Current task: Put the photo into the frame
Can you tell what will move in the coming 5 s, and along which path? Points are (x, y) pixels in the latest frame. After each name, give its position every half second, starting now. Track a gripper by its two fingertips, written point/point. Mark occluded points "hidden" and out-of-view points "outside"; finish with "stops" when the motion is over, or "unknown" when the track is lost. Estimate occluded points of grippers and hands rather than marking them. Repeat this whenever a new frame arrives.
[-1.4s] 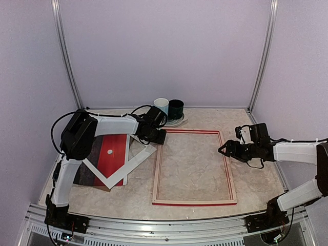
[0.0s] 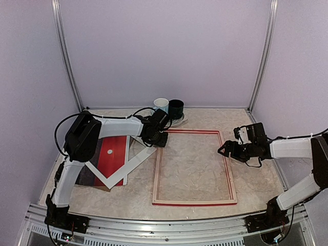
red and wood picture frame: (192, 165) (192, 165) (192, 166) (192, 166) (197, 167) (198, 167) (198, 167) (198, 165) (199, 163) stops
robot's left gripper: (156, 141)/(164, 143) (151, 148)/(160, 149) (151, 159)/(158, 159) (153, 161)/(159, 160) (161, 165)/(166, 164) (159, 167)/(164, 166) (160, 168)/(164, 167) (162, 167)/(165, 167) (164, 166)/(167, 166) stops
robot's right gripper: (218, 151)/(230, 155) (213, 143)/(225, 145) (184, 136)/(196, 138) (164, 128)/(175, 131) (158, 130)/(168, 134) (156, 135)/(167, 139) (154, 135)/(164, 140) (153, 134)/(163, 139) (153, 134)/(163, 139) (156, 145)/(168, 150) (156, 147)/(166, 153)

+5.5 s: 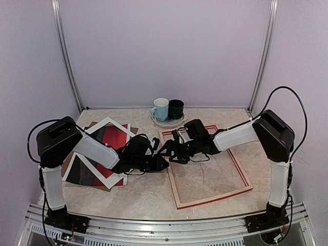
red and wood picture frame: (200, 161) (200, 161) (200, 161) (200, 161) (200, 161) (200, 161) (200, 162) (199, 164) (198, 166) (197, 168) (196, 171)
robot's left gripper: (165, 165)/(168, 165) (154, 171)/(162, 170) (137, 145)/(147, 141) (153, 142)/(164, 139) (158, 145)/(167, 143) (159, 147)/(166, 145) (161, 147)/(165, 146) (162, 146)/(165, 145) (163, 146)/(165, 145) stops
robot's right gripper: (158, 155)/(169, 161) (157, 156)/(168, 161) (157, 155)/(169, 160) (157, 153)/(170, 158) (156, 151)/(169, 155) (156, 153)/(169, 157) (156, 153)/(168, 157) (155, 157)/(168, 160) (155, 158)/(167, 161) (152, 168)/(165, 170) (150, 180)/(163, 179)

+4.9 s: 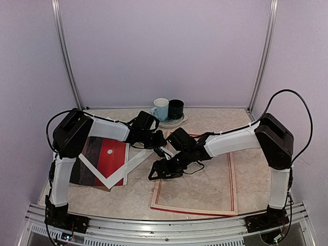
robot's left gripper: (164, 144)/(166, 144) (164, 144)/(166, 144) (149, 142)/(165, 138) (139, 165)/(156, 169) (146, 178)/(159, 191) (154, 192)/(166, 208) (149, 197)/(160, 215) (150, 198)/(161, 214) (156, 199)/(164, 213) (161, 198)/(169, 210) (163, 198)/(170, 209)
robot's right gripper: (149, 179)/(163, 178) (149, 185)/(162, 181) (157, 168)/(169, 155) (167, 155)/(183, 142) (166, 144)/(183, 142) (160, 147)/(176, 149) (156, 147)/(171, 152) (156, 143)/(171, 151) (155, 148)/(170, 156) (153, 152)/(168, 160) (151, 162)/(166, 169)

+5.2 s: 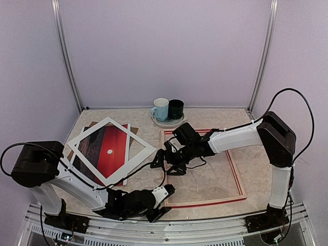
robot's left gripper: (163, 198)/(170, 208) (163, 194)/(171, 204) (161, 193)/(170, 203) (159, 191)/(171, 203) (153, 187)/(174, 205) (128, 149)/(151, 155) (128, 149)/(148, 156) (123, 151)/(141, 153) (112, 156)/(128, 152) (109, 161)/(118, 156) (110, 169)/(115, 165)
robot's right gripper: (151, 167)/(167, 174) (151, 176)/(167, 183) (150, 188)/(167, 193) (150, 187)/(168, 193) (158, 155)/(176, 161) (166, 135)/(183, 135) (173, 140)/(190, 137) (146, 153)/(161, 158) (129, 162)/(144, 172) (125, 158)/(138, 171) (123, 156)/(136, 170)

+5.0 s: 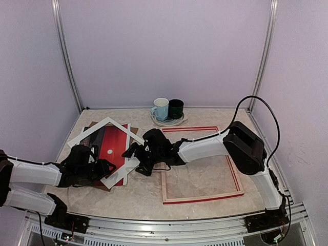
white mat border: (110, 148) (109, 147) (106, 148) (104, 148) (102, 148) (108, 148) (125, 148) (157, 152) (179, 156) (192, 162) (198, 164)
robot's left gripper: (109, 170)/(115, 166) (111, 173)/(116, 169) (113, 173)/(118, 169) (114, 173)/(118, 169) (114, 173)/(119, 169) (110, 167)/(118, 163) (107, 162)/(114, 157) (109, 160)/(116, 156) (115, 160)/(123, 157) (117, 159)/(125, 155) (118, 158)/(126, 155)
robot's right gripper: (123, 156)/(136, 170) (120, 154)/(133, 169) (118, 153)/(129, 167) (123, 156)/(129, 163) (126, 159)/(126, 159) (132, 162)/(132, 162) (145, 156)/(145, 156) (178, 165)/(178, 165) (201, 177)/(201, 177) (212, 188)/(212, 188) (217, 191)/(217, 191)

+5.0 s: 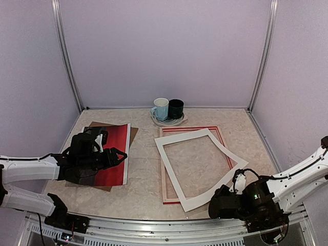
white mat border: (198, 165) (199, 163) (195, 160) (187, 154) (178, 151) (178, 161) stops
robot's left gripper: (118, 158)/(126, 155) (120, 159)/(128, 156) (123, 161)/(131, 158) (133, 153)/(142, 150) (141, 155)/(150, 152) (143, 155)/(152, 152) (142, 159)/(152, 156) (144, 160)/(153, 158) (145, 161)/(154, 158) (146, 164)/(155, 162) (146, 164)/(155, 162)
robot's right gripper: (217, 191)/(217, 191) (217, 187)/(217, 187) (207, 178)/(217, 186) (186, 168)/(201, 179) (156, 168)/(176, 171) (150, 180)/(170, 177) (193, 154)/(211, 158) (206, 166)/(222, 170) (221, 155)/(236, 160) (221, 157)/(236, 161) (226, 159)/(236, 162)

